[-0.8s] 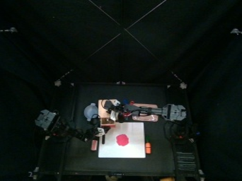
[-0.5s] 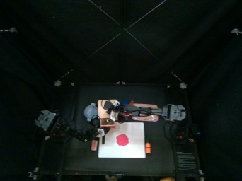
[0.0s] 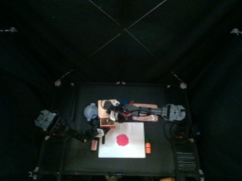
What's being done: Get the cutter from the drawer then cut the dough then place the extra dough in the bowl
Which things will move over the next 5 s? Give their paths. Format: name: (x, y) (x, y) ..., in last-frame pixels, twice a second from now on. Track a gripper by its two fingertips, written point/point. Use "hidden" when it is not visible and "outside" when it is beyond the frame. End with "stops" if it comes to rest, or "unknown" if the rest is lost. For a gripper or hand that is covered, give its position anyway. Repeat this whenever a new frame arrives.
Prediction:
left gripper: (109, 128)/(110, 129) (109, 131)/(110, 133) (108, 128)/(109, 130) (107, 124)/(108, 126) (105, 120)/(106, 121) (100, 113)/(101, 115) (96, 107)/(97, 109) (96, 107)/(97, 109) (94, 106)/(96, 109) (93, 106)/(95, 109) (92, 106)/(95, 109)
right gripper: (107, 113)/(108, 109) (107, 113)/(108, 109) (106, 113)/(108, 109) (106, 113)/(107, 109) (105, 114)/(107, 111) (105, 118)/(106, 114) (105, 122)/(106, 117) (105, 122)/(106, 118) (106, 123)/(107, 119) stops

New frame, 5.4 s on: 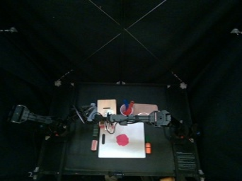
metal cookie cutter: (109, 122) (108, 122) (108, 123) (106, 124) (106, 125) (106, 125) (105, 124) (107, 125) (121, 127) (130, 133) (132, 135)
right gripper: (108, 124)/(108, 120) (107, 123)/(108, 120) (107, 123)/(107, 121) (105, 124)/(105, 123) (105, 125)/(105, 123) (105, 125)/(105, 123) (104, 124)/(104, 122) (107, 125)/(107, 123) (120, 127)/(120, 125) (129, 133)/(129, 131) (131, 135)/(130, 133)

